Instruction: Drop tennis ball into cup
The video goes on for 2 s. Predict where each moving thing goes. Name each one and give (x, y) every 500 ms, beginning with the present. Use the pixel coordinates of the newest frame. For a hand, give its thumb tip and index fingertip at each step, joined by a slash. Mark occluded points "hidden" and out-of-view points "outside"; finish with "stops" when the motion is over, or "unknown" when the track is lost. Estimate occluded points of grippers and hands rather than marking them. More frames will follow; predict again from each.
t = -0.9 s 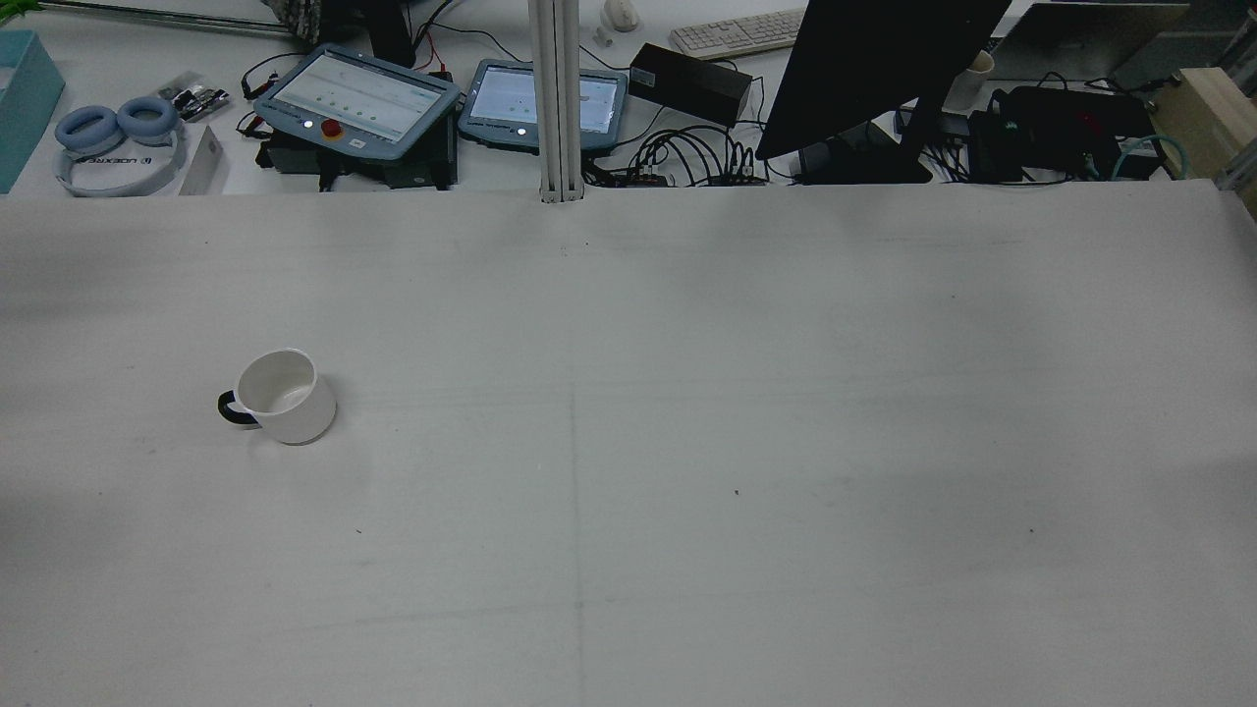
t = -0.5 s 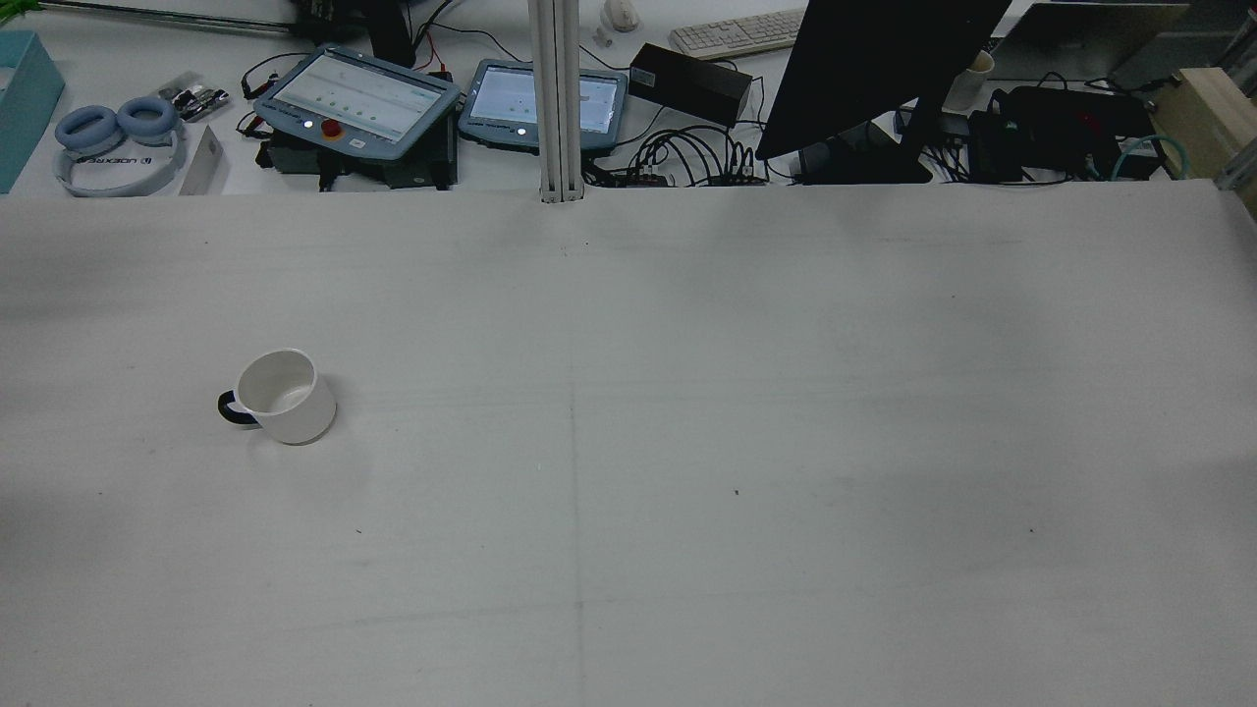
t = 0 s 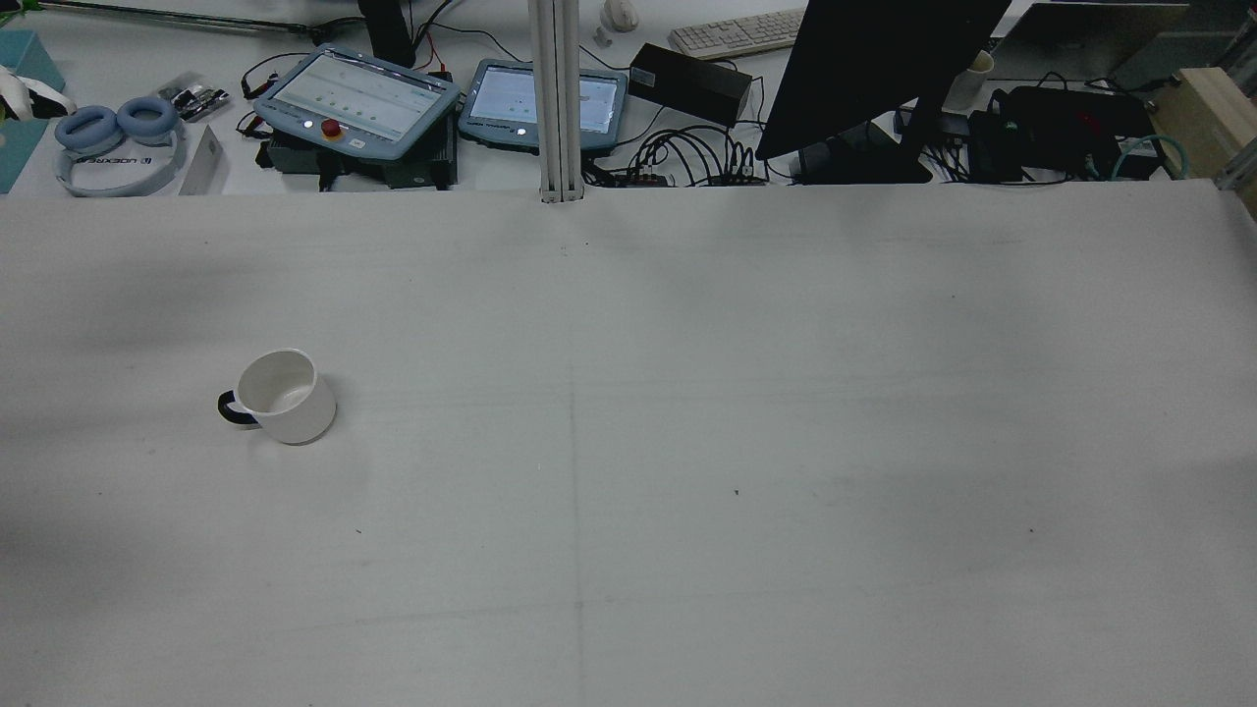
yellow tennis ball: hidden hidden (244, 316) (266, 354) (289, 393)
robot hand: (0, 149)/(31, 116) (163, 262)/(184, 237) (246, 310)/(256, 286) (181, 236)/(180, 201) (116, 163)/(104, 116)

